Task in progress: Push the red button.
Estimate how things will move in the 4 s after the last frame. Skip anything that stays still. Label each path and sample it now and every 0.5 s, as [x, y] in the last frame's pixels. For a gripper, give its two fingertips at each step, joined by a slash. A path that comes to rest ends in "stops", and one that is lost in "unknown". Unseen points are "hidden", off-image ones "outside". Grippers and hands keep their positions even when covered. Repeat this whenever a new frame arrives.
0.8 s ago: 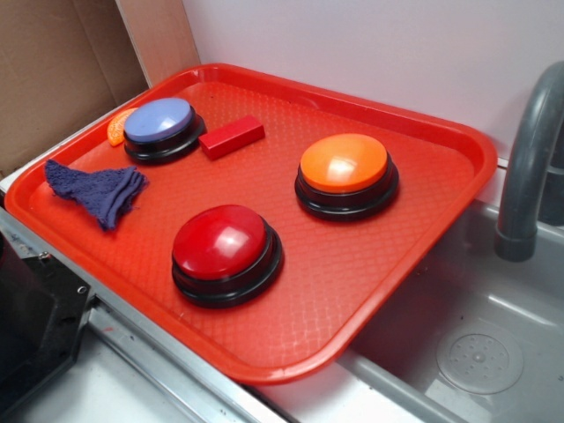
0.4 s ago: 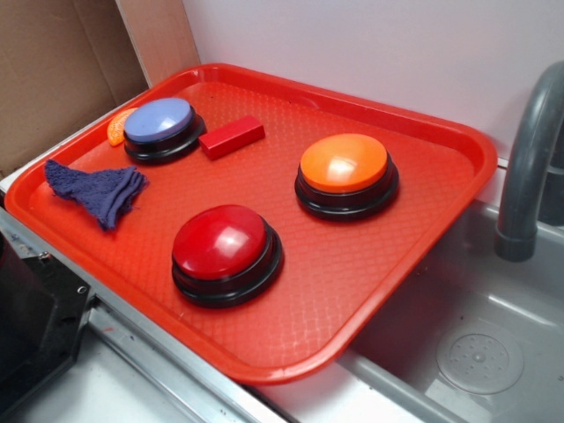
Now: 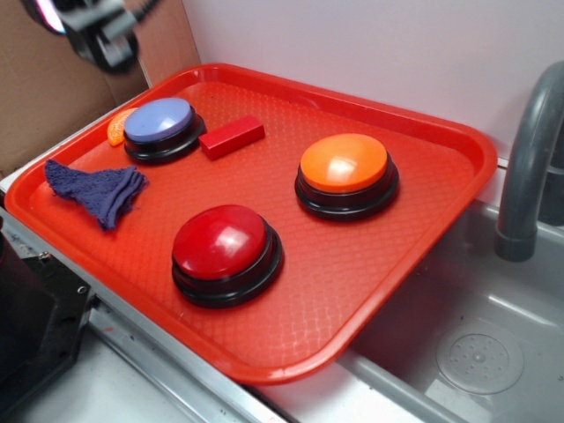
red button with black base: [227, 256] [227, 256] [227, 256] [224, 257] [213, 263] stops
robot's right gripper: [81, 42]/[124, 71] [144, 147]/[176, 189] [192, 190]/[221, 230] [193, 190]/[222, 230] [246, 223]/[276, 268] [233, 217]/[260, 265] [200, 195]/[229, 239] [188, 185]/[217, 226] [179, 177]/[210, 216]

